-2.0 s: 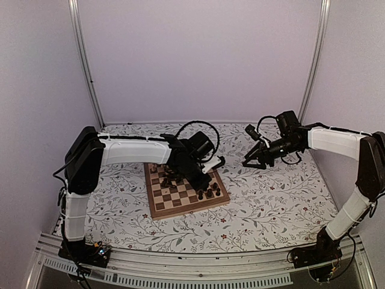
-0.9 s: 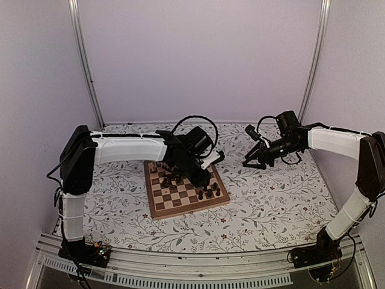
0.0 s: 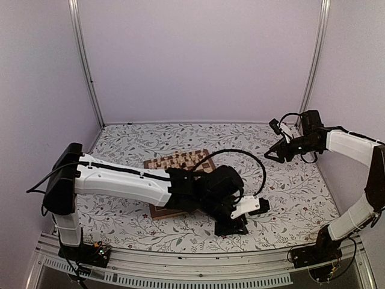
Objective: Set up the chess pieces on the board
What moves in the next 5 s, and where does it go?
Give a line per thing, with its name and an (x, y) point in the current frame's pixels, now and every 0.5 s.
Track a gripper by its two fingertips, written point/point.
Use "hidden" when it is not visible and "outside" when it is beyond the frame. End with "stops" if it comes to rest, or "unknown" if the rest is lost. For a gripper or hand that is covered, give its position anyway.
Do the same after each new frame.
dark chess pawn: (247, 284) hidden hidden hidden hidden hidden hidden hidden (230, 181) (227, 182) (223, 179)
robot's left gripper: (246, 225)/(247, 234) (273, 266)/(272, 277) (278, 287)/outside (279, 287)/outside (282, 284)/outside (285, 287)/outside (272, 249)/(273, 251) (242, 208)/(243, 211) (227, 181)/(228, 183) (225, 187)/(226, 188) (219, 179)/(220, 180)
robot's right gripper: (265, 156)/(271, 150) (266, 155)/(271, 149) (267, 155)/(272, 149) (268, 154)/(274, 148) (268, 154)/(274, 148) (268, 154)/(274, 148) (268, 154)/(273, 147) (265, 155)/(269, 148) (247, 171)/(248, 158) (236, 176)/(236, 161) (236, 184)/(234, 169)

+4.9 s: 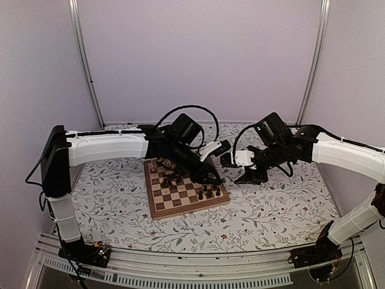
dark chess pawn: (223, 181) (223, 177) (223, 178) hidden (228, 171) (232, 171) (234, 172) (235, 171) (236, 172) (231, 169) (212, 170)
robot's left gripper: (219, 181)/(220, 182) (222, 178)/(222, 179) (222, 180)/(223, 180) (220, 179)/(222, 181) (215, 163)/(218, 171) (229, 163)/(231, 171) (233, 166)/(235, 173) (233, 171)/(234, 174) (235, 171)/(236, 174) (232, 168)/(233, 169) (205, 165)/(206, 166)
robot's right gripper: (235, 183)/(234, 168) (229, 187)/(226, 172) (225, 186)/(223, 176) (224, 182)/(223, 178) (231, 171)/(230, 167) (232, 178)/(231, 175) (233, 175)/(233, 172) (235, 175)/(234, 172) (235, 175)/(234, 172) (236, 181)/(234, 166) (245, 170)/(246, 156)

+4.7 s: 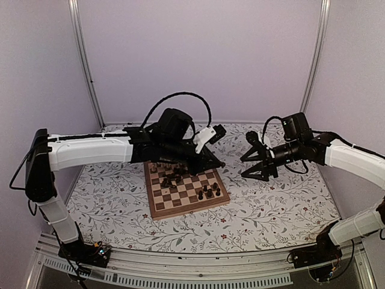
dark chess pawn: (223, 164) (203, 175) (199, 183) (199, 188) stops
robot's left gripper: (218, 163)/(219, 164) (200, 173)/(201, 175) (197, 181)/(198, 183) (196, 187)/(197, 188) (198, 187)/(199, 189) (195, 182)/(200, 187) (176, 164)/(182, 169) (164, 173)/(170, 178) (140, 153)/(149, 156) (145, 154)/(152, 155) (146, 155)/(153, 155)
robot's right gripper: (242, 175)/(242, 160) (245, 171)/(246, 156) (245, 171)/(246, 156) (245, 171)/(246, 156) (245, 171)/(246, 156) (245, 172)/(246, 157) (242, 166)/(244, 154) (210, 164)/(211, 154) (174, 174)/(175, 166) (173, 186)/(174, 179) (170, 184)/(171, 178)

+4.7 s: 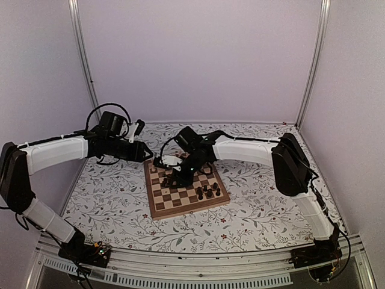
dark chess pawn: (167, 181) (167, 181) (167, 181) (168, 180) (175, 183) (186, 189) (189, 191) stops
robot's left gripper: (145, 155)/(153, 155) (146, 155)/(153, 156) (146, 155)/(153, 155) (149, 159)/(156, 159) (150, 160)/(156, 160) (150, 160)/(156, 160) (149, 160)/(156, 160) (150, 161)/(157, 161) (150, 162)/(156, 162) (150, 166)/(156, 166) (152, 168)/(158, 168)
robot's right gripper: (172, 187)/(173, 180) (168, 184)/(170, 178) (169, 183)/(169, 181) (169, 176)/(170, 175) (181, 187)/(181, 185) (185, 190)/(185, 188) (188, 191)/(188, 190) (188, 193)/(189, 187) (174, 180)/(175, 173) (172, 192)/(174, 185) (170, 192)/(171, 188)

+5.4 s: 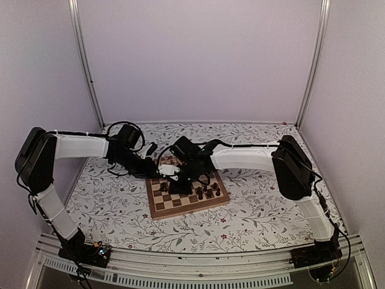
robot's left gripper: (155, 177)/(161, 177) (157, 183)/(161, 183) (158, 183)/(162, 183) (159, 184)/(163, 183) (161, 184)/(164, 184) (163, 185)/(167, 184) (166, 187)/(168, 187) (169, 182)/(169, 182) (172, 165)/(172, 165) (166, 180)/(167, 181) (171, 190)/(172, 191)
robot's right gripper: (170, 193)/(171, 190) (170, 194)/(171, 192) (170, 194)/(171, 192) (171, 194)/(171, 192) (172, 194)/(172, 192) (173, 194)/(173, 192) (173, 194)/(173, 192) (175, 192)/(175, 190) (213, 173)/(213, 170) (232, 167)/(233, 165) (232, 170)/(233, 168)

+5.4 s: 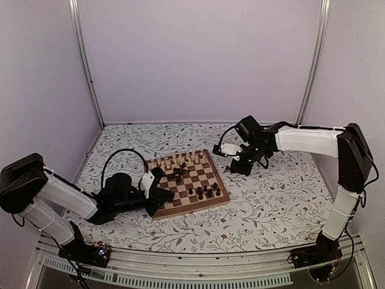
dark chess piece: (227, 169) (227, 168) (227, 168) (226, 167) (227, 168) (227, 168) (227, 168) (225, 169) (214, 171) (212, 177) (211, 179)
robot's left gripper: (172, 194)/(173, 195) (173, 195)/(174, 196) (171, 195)/(174, 197) (169, 191)/(174, 197) (174, 198)/(177, 200) (171, 196)/(172, 198) (169, 198)/(173, 202) (175, 178)/(182, 184) (198, 175)/(205, 178) (207, 181)/(212, 183) (209, 177)/(211, 179)
robot's right gripper: (231, 171)/(232, 169) (231, 171)/(232, 168) (230, 170)/(231, 167) (231, 170)/(231, 168) (230, 169)/(231, 167) (231, 170)/(232, 168) (231, 170)/(232, 168) (229, 171)/(229, 169) (216, 175)/(216, 172) (213, 179)/(213, 176) (213, 183)/(213, 180)

